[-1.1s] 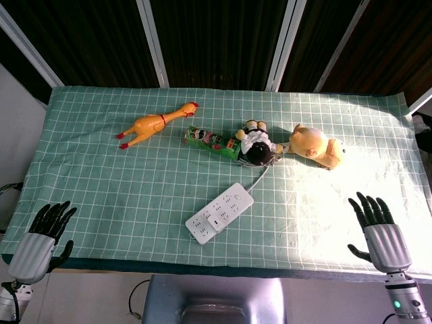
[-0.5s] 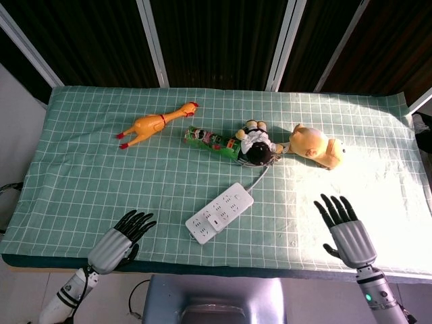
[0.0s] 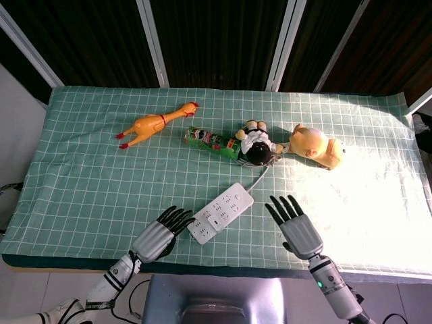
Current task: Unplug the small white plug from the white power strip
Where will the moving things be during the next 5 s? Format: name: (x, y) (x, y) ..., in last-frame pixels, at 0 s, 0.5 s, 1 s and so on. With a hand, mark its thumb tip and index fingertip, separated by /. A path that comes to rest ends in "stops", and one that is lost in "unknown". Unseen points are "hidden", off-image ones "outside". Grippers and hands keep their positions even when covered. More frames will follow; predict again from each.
left robot hand: (175, 238)/(195, 219) (188, 247)/(206, 231) (192, 249)/(211, 233) (192, 249)/(211, 234) (190, 249)/(209, 235) (190, 249)/(209, 234) (191, 248)/(209, 233) (191, 248)/(210, 233) (192, 248)/(210, 233) (188, 243)/(207, 225) (180, 240)/(199, 221)
right robot hand: (283, 244)/(265, 204) (261, 249)/(240, 211) (252, 249)/(229, 213) (232, 238)/(207, 210) (221, 233)/(202, 216) (219, 231)/(202, 219) (219, 230)/(202, 219) (219, 230)/(202, 218) (224, 228)/(206, 216) (266, 221)/(251, 210) (287, 224)/(277, 213)

